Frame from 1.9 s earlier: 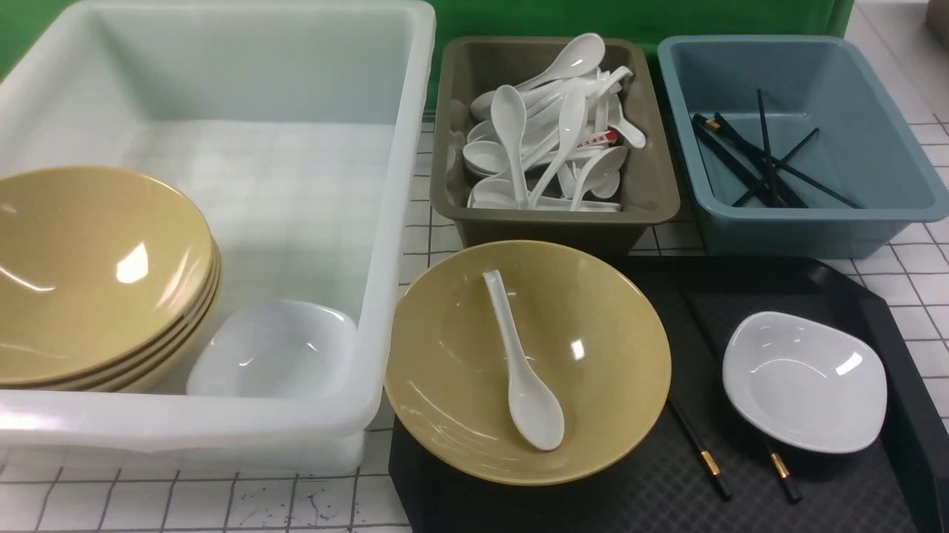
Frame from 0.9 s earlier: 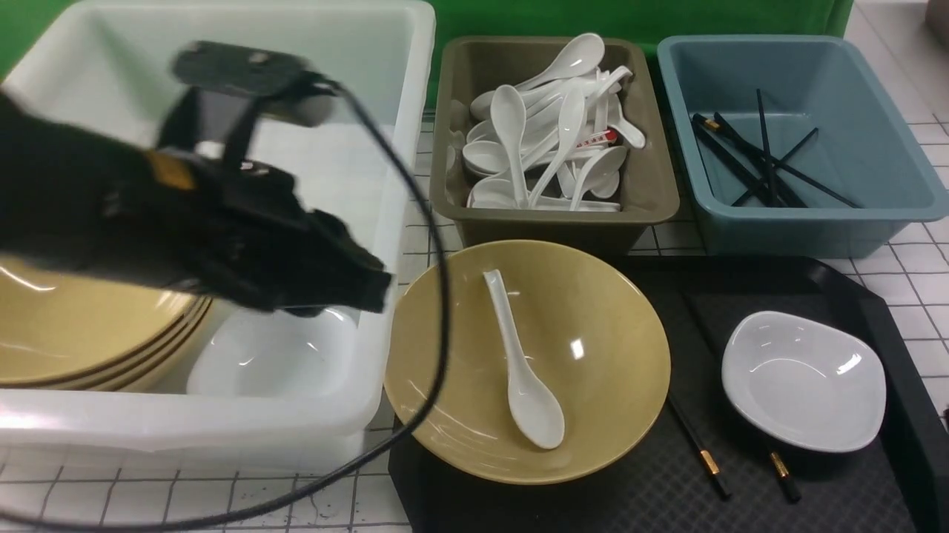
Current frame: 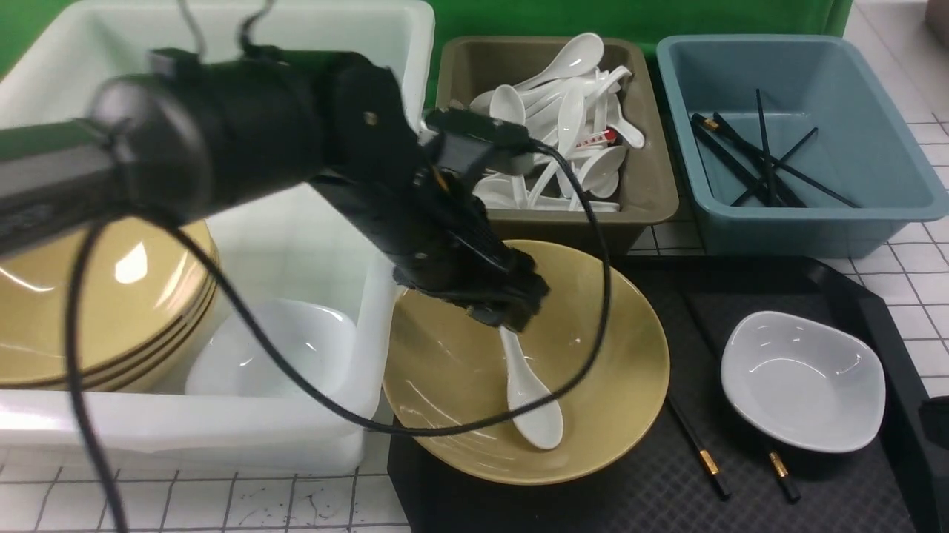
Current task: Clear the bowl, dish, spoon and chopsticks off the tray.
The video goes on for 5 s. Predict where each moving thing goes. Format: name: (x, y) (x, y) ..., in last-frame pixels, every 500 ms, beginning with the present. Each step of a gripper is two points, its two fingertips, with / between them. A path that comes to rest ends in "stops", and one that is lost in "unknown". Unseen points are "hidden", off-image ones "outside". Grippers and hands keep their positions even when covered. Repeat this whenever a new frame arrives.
white soup spoon: (525, 366) (541, 366) (556, 285) (592, 152) (582, 155) (573, 158) (565, 160) hidden hidden hidden hidden
large tan bowl: (528, 361) (525, 358) (526, 358) (528, 357) (543, 363) (559, 370) (574, 375) (587, 376) (589, 376) (584, 309) (365, 212)
robot's left gripper: (471, 297)/(513, 314) (487, 353)/(535, 370) (539, 357)/(544, 359) (576, 147)/(580, 149) (547, 115)/(577, 137) (597, 296)/(612, 307) (722, 392)/(722, 392) (517, 266)/(552, 294) (480, 293)/(517, 325) (525, 273)/(530, 277) (216, 17)/(219, 18)
robot's right gripper: (931, 475)/(935, 471) (926, 469)/(930, 465) (923, 466)/(928, 462) (920, 464)/(925, 460) (917, 461)/(923, 457) (917, 460)/(923, 456) (915, 459)/(920, 455) (906, 469)/(912, 464) (906, 469)/(911, 465) (905, 455)/(911, 451) (893, 444)/(898, 439)

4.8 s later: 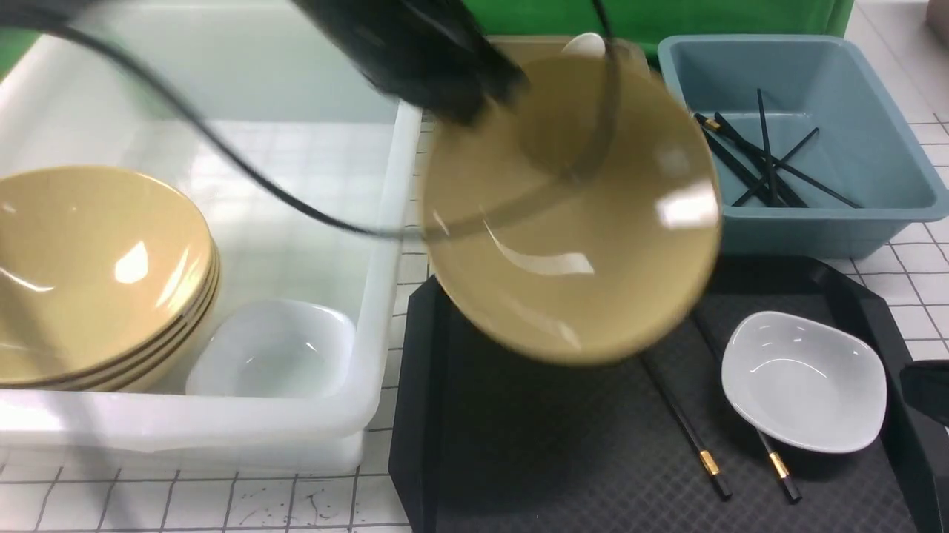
large tan bowl: (571, 207) (56, 219) (64, 242) (70, 261) stops
small white dish: (804, 382) (804, 382) (804, 382) (769, 360) (597, 251) (365, 224) (277, 330) (271, 352) stops
black chopstick with gold band: (669, 397) (669, 397) (669, 397) (669, 397) (669, 397) (669, 397) (669, 397) (669, 397) (660, 396) (648, 396) (638, 395)
black chopstick with gold band: (738, 395) (738, 395) (738, 395) (734, 396) (710, 397) (697, 398) (698, 398) (698, 398) (723, 343) (760, 259) (789, 185)
robot's left gripper: (465, 110)/(467, 111) outside outside outside outside outside outside outside outside outside outside
robot's right gripper: (905, 438)/(910, 434) (864, 465)/(872, 461) (851, 469)/(922, 481) (818, 443)/(865, 461) (832, 316)/(840, 317) (389, 226)/(397, 222) (340, 280)/(382, 251) (749, 389)/(790, 368) (721, 436)/(753, 424) (719, 451)/(726, 447) (804, 123)/(814, 119)

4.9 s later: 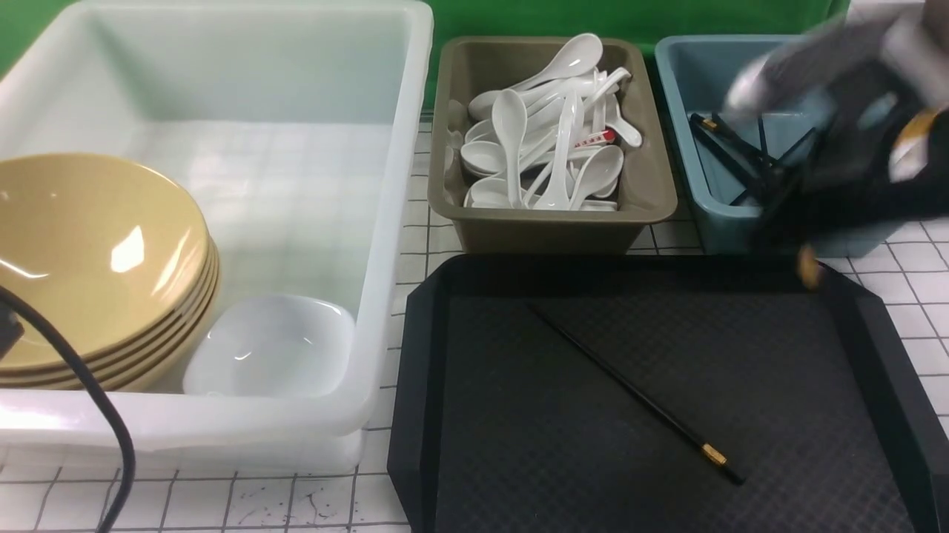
black chopstick with gold band: (638, 395) (638, 395) (638, 395) (638, 395) (687, 253) (734, 163) (747, 160) stops
black chopstick with gold band: (790, 192) (784, 154) hidden (759, 163) hidden (759, 163) stops
robot's left gripper: outside outside outside outside outside outside outside outside outside outside (0, 264)/(0, 264)
robot's right gripper: (772, 259)/(781, 254) (819, 122)/(863, 114) (742, 365)/(773, 340) (684, 482)/(710, 457) (688, 408)/(694, 400) (766, 103)/(775, 101) (764, 151)/(802, 143) outside outside outside outside

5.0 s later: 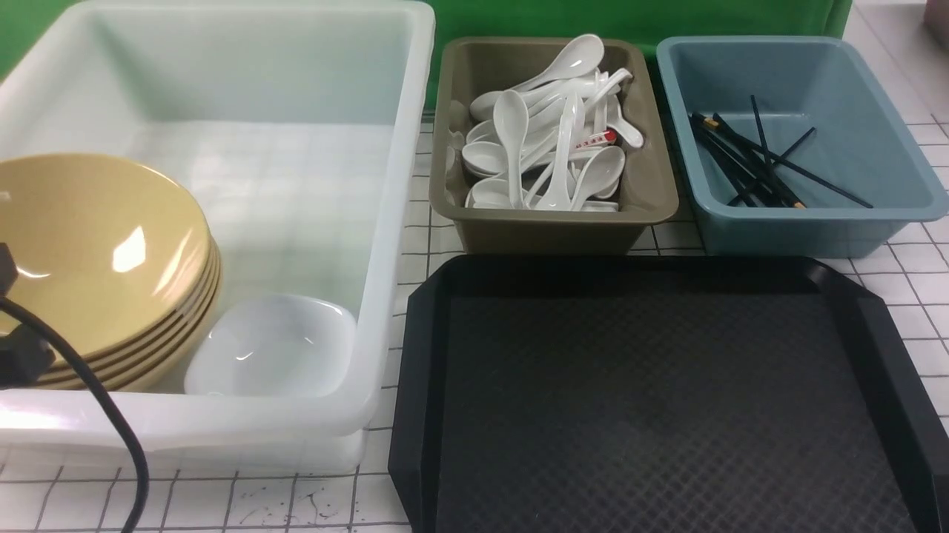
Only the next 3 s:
robot's left gripper: (0, 264)/(0, 264) (3, 268)/(3, 268) outside (44, 478)/(44, 478) (48, 485)/(48, 485) stops

